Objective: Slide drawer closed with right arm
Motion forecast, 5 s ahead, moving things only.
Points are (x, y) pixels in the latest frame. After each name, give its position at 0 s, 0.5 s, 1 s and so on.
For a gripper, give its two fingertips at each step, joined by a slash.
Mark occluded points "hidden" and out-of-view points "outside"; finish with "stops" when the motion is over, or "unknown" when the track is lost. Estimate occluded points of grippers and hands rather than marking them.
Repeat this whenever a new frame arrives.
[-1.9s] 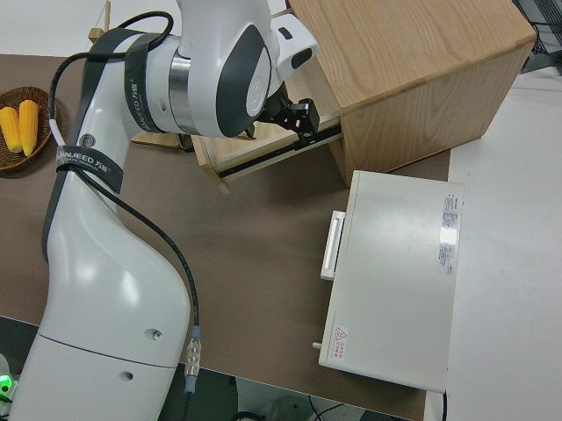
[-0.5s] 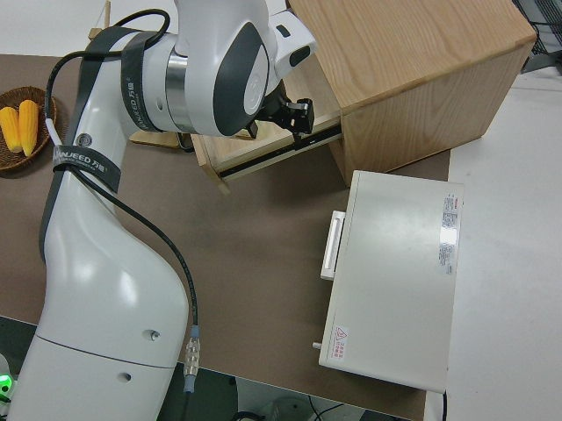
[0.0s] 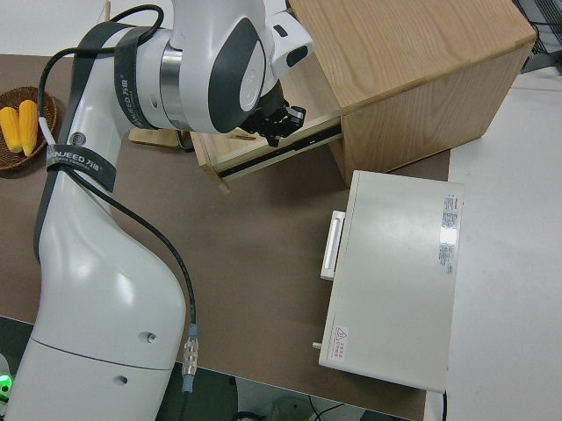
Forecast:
wooden drawer with black handle: (254, 102) (254, 102) (254, 102) (254, 102) (254, 102) (254, 102) (254, 102) (254, 102) (263, 98) (275, 92) (291, 86)
small green carton: (248, 118) hidden hidden (248, 118) (248, 118) (248, 118) (248, 118) (248, 118) (257, 115) (270, 110) (286, 103)
robot's right gripper: (276, 143)/(276, 143) (263, 152)/(262, 152) (218, 142)/(217, 142) (166, 140)/(165, 139) (142, 142)/(142, 142) (141, 142)/(141, 141) (152, 152)/(152, 151) (164, 148)/(164, 148) (184, 140)/(184, 140) (202, 131)/(201, 130) (223, 124)/(223, 124)

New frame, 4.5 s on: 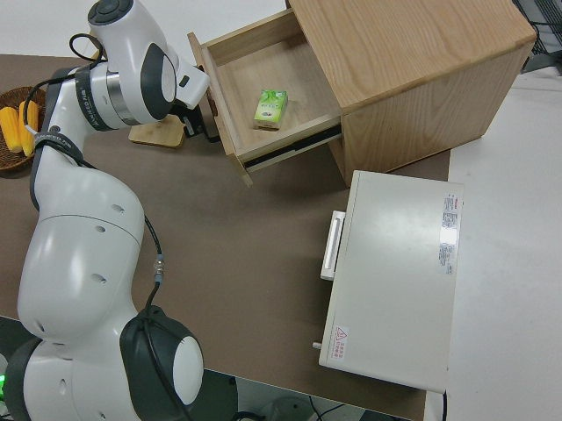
wooden drawer with black handle: (276, 92) (292, 86) (309, 79) (325, 72) (340, 66) (356, 60) (364, 56) (368, 55) stops
small green carton: (270, 110) (287, 103) (304, 96) (318, 90) hidden hidden hidden hidden hidden hidden hidden
robot's right gripper: (202, 130)/(202, 130) (225, 123)/(224, 123) (238, 119)/(238, 119) (254, 110)/(254, 110) (265, 105)/(264, 104) (283, 102)/(283, 101) (294, 102)/(294, 101) (293, 102)/(293, 101) (293, 102)/(293, 102) (293, 102)/(293, 102) (267, 104)/(267, 103)

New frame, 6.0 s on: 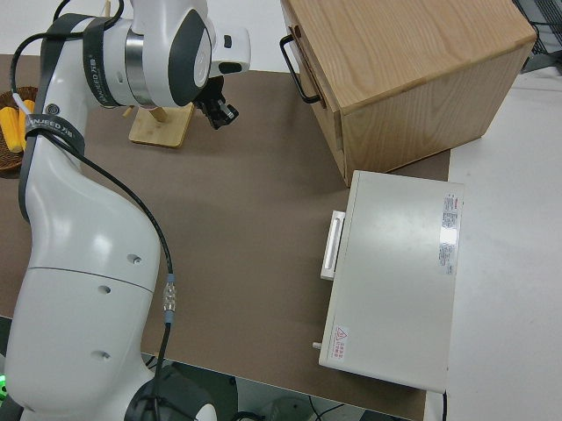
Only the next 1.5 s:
robot's right gripper: (218, 125)/(218, 125) (253, 147)/(253, 146) (270, 158)/(268, 158) (257, 160)/(240, 160)

